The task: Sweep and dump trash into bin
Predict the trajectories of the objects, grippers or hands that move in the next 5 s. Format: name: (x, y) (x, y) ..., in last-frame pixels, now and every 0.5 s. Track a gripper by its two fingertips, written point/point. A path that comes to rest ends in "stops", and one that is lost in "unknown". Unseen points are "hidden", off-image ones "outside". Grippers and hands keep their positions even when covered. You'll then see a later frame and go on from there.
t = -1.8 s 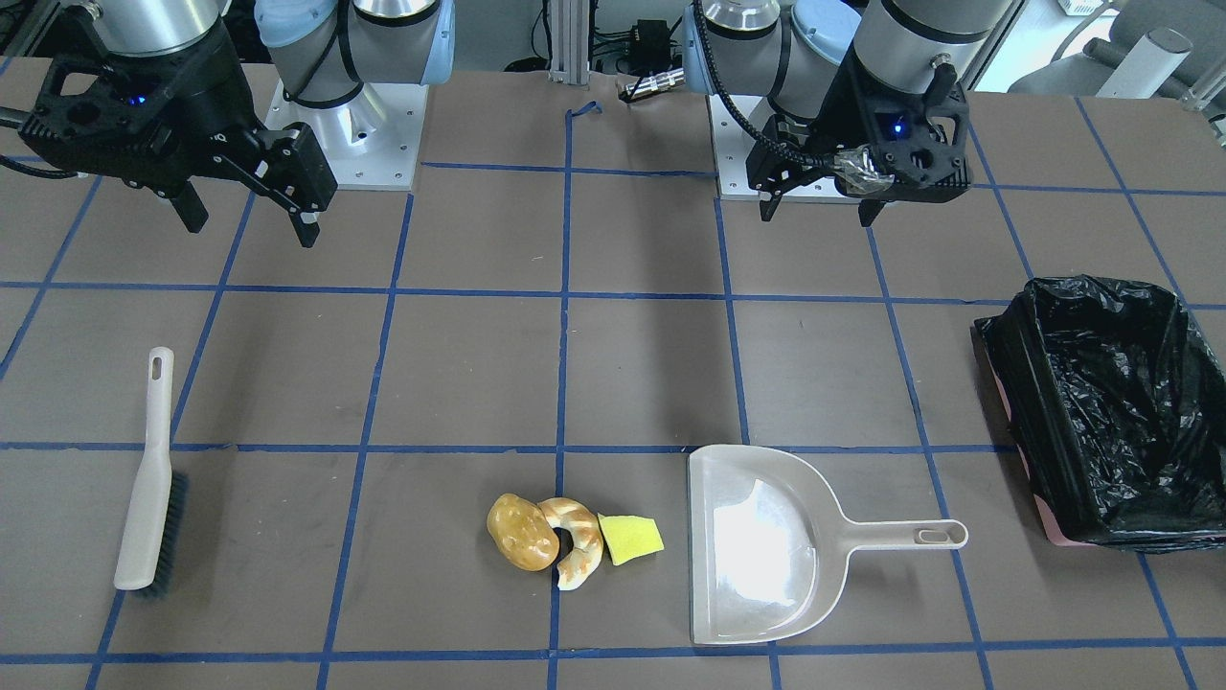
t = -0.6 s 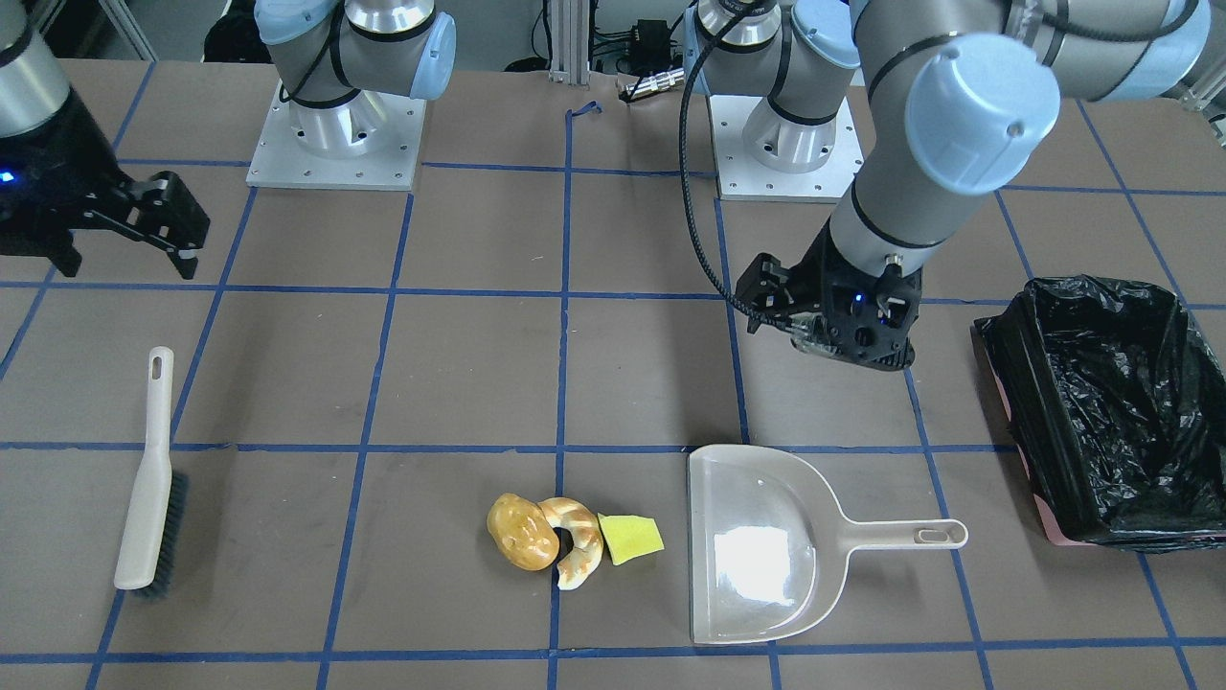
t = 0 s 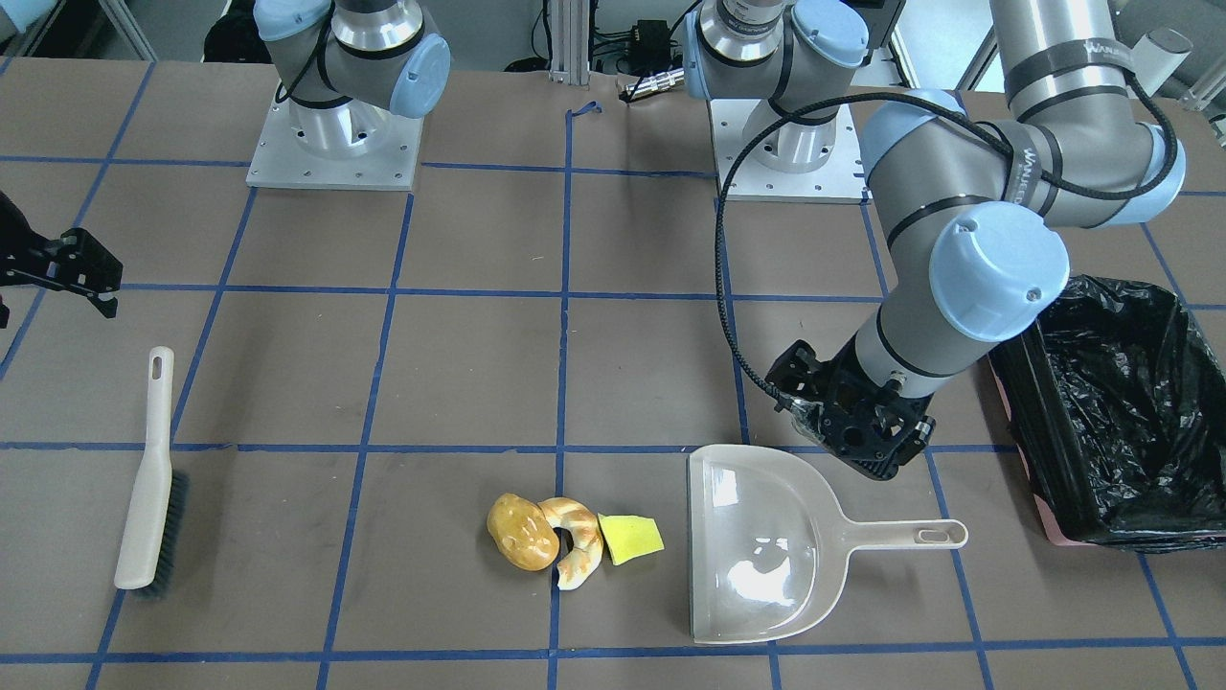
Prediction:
white hand brush: (149, 477) (149, 477) (149, 477) (149, 477) (149, 477) (149, 477) (148, 478) (146, 479) (182, 496) (264, 504) (360, 507)
robot's left gripper: (853, 454)/(782, 408) (879, 537)/(835, 461) (917, 556)/(891, 478) (905, 561)/(887, 484) (901, 565)/(885, 491) (900, 567)/(884, 497) (899, 570)/(881, 500) (898, 565)/(881, 501) (889, 552)/(879, 511) (886, 544)/(880, 517) (892, 545)/(885, 519)
robot's right gripper: (113, 314)/(13, 323) (148, 368)/(62, 377) (167, 396)/(88, 404) (182, 400)/(105, 405) (187, 400)/(116, 405) (189, 403)/(130, 407) (189, 399)/(143, 403) (179, 400)/(157, 401) (204, 415)/(182, 415) (308, 424)/(286, 424) (407, 421)/(386, 422)

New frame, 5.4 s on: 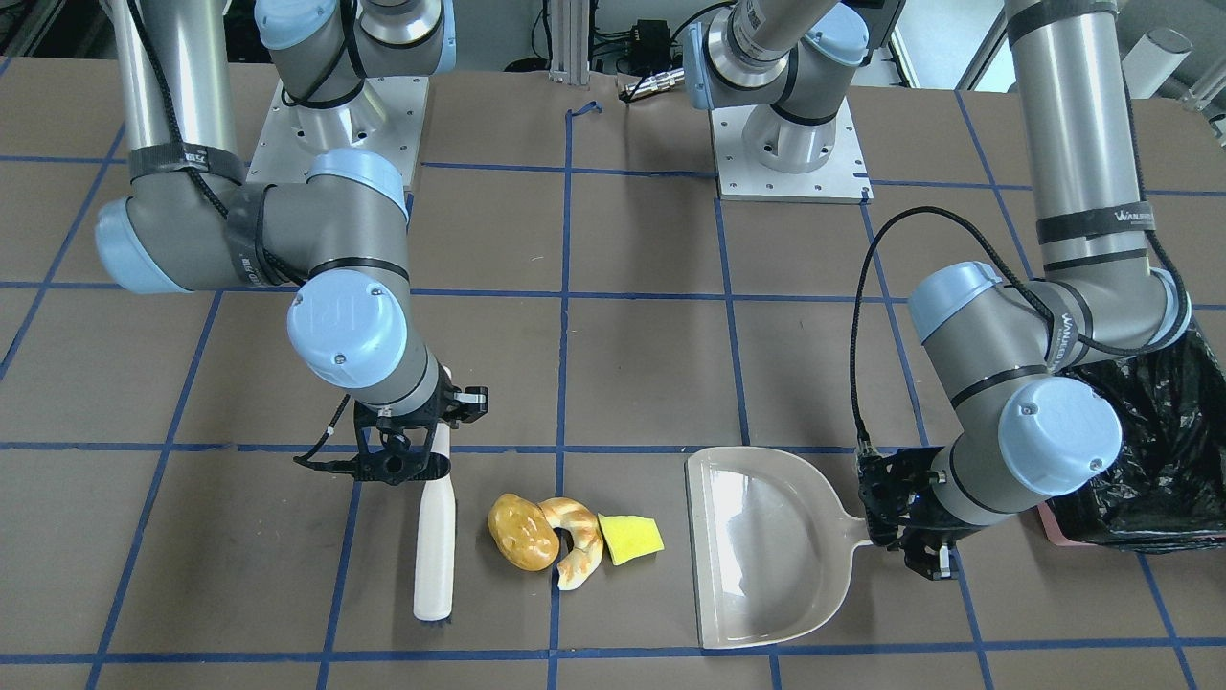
white hand brush: (435, 510) (476, 503) (520, 496) (591, 497) (658, 498) (696, 495) (711, 495) (633, 506) (556, 518) (465, 526) (305, 522)
white dustpan: (797, 546) (797, 546) (797, 546) (797, 546) (797, 546) (797, 546) (797, 546) (795, 542) (793, 539) (813, 525) (951, 454)
golden-brown bread roll: (521, 531) (540, 533) (562, 535) (630, 544) (696, 554) (741, 573) (777, 589) (775, 590) (772, 591) (794, 581) (947, 513)
croissant: (575, 540) (591, 541) (610, 543) (674, 548) (732, 550) (750, 536) (763, 525) (757, 524) (750, 522) (768, 509) (909, 434)
yellow sponge piece: (630, 539) (645, 546) (663, 553) (724, 566) (780, 576) (795, 572) (806, 569) (806, 565) (805, 561) (827, 546) (966, 471)
robot's left gripper: (890, 546)/(884, 519) (892, 547)/(886, 520) (889, 547)/(883, 520) (890, 546)/(884, 519) (889, 546)/(884, 519) (889, 546)/(883, 519) (890, 546)/(884, 519) (890, 546)/(884, 519) (891, 546)/(885, 519) (896, 529)/(888, 502) (1018, 451)/(1008, 423)
robot's right gripper: (455, 419)/(434, 419) (493, 406)/(473, 406) (544, 403)/(525, 401) (619, 416)/(599, 412) (688, 410)/(668, 407) (748, 396)/(728, 393) (752, 399)/(732, 396) (745, 401)/(724, 397) (690, 414)/(669, 410) (500, 415)/(476, 411) (276, 400)/(250, 397)

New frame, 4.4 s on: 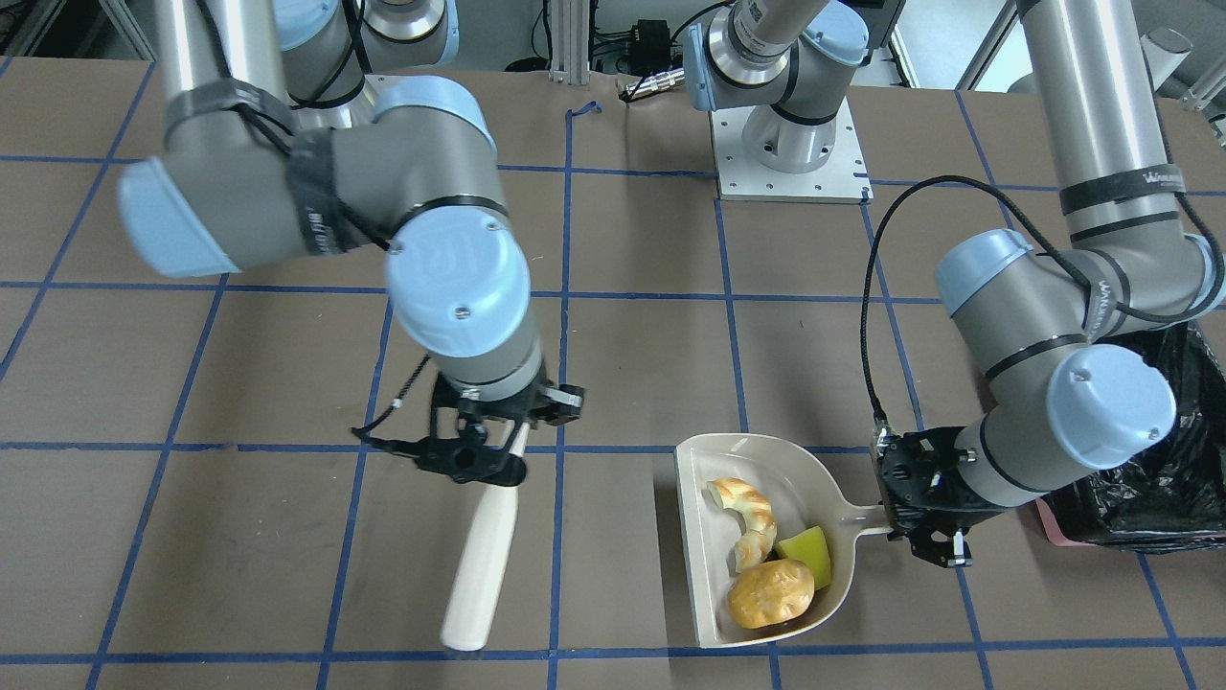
white hand brush: (490, 527) (330, 522) (170, 518) (103, 516) (125, 517) (128, 516) (127, 514) (127, 512) (131, 509) (137, 503) (142, 498)
white dustpan: (791, 537) (929, 465) (1067, 393) (1162, 344) (1218, 315) (1224, 334) (1223, 361) (1210, 391) (1077, 449) (940, 493) (840, 522)
golden-brown bread roll: (770, 592) (923, 524) (1075, 455) (1171, 411) (1212, 390) (1180, 415) (1136, 448) (1096, 477) hidden hidden (1096, 477)
croissant: (745, 521) (887, 446) (1029, 370) (1133, 325) (1201, 307) (1167, 336) (1116, 372) (1069, 404) hidden hidden hidden
yellow sponge piece: (805, 558) (944, 483) (1083, 408) hidden hidden hidden hidden hidden (1142, 452) stops
robot's left gripper: (893, 534)/(885, 507) (991, 464)/(981, 436) (1164, 393)/(1152, 365) outside outside outside outside outside outside/(1223, 449) (1033, 514)/(1028, 485) (932, 536)/(926, 508)
robot's right gripper: (538, 417)/(515, 412) (310, 400)/(284, 397) (152, 422)/(127, 421) (158, 426)/(134, 425) (170, 433)/(147, 432) (172, 432)/(149, 432) (166, 431)/(144, 430) (169, 428)/(147, 427) (172, 426)/(150, 425) (174, 425)/(148, 424) (174, 426)/(117, 423)

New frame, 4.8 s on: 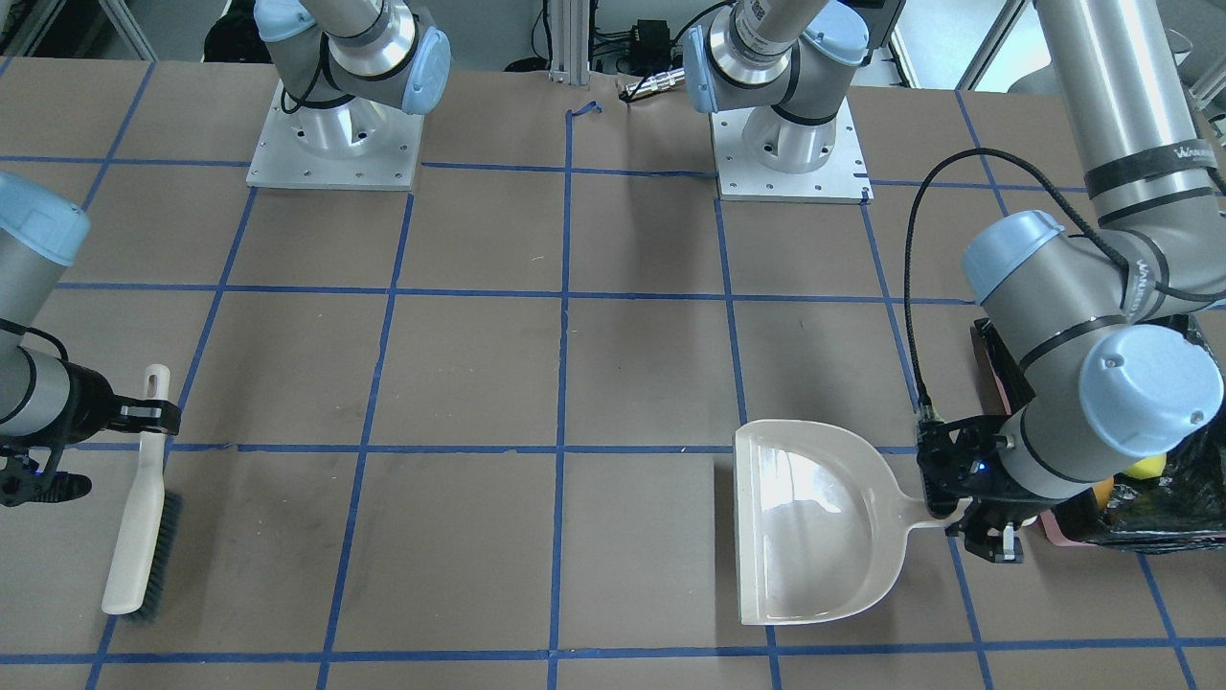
white dustpan: (847, 519) (827, 529) (807, 538) (796, 543) stops
robot's left gripper: (951, 531)/(945, 503) (909, 543)/(903, 515) (894, 547)/(889, 520) (888, 546)/(883, 519) (886, 556)/(877, 518) (908, 561)/(885, 482) (929, 464)/(886, 390) (925, 345)/(868, 282) (946, 297)/(861, 264) (955, 260)/(865, 258) (921, 243)/(835, 249)
robot's right gripper: (177, 426)/(136, 424) (143, 411)/(58, 404) (122, 334)/(20, 325) (262, 320)/(157, 322) (289, 312)/(184, 316) (324, 262)/(222, 272) (343, 232)/(246, 243) (325, 235)/(228, 241) stops

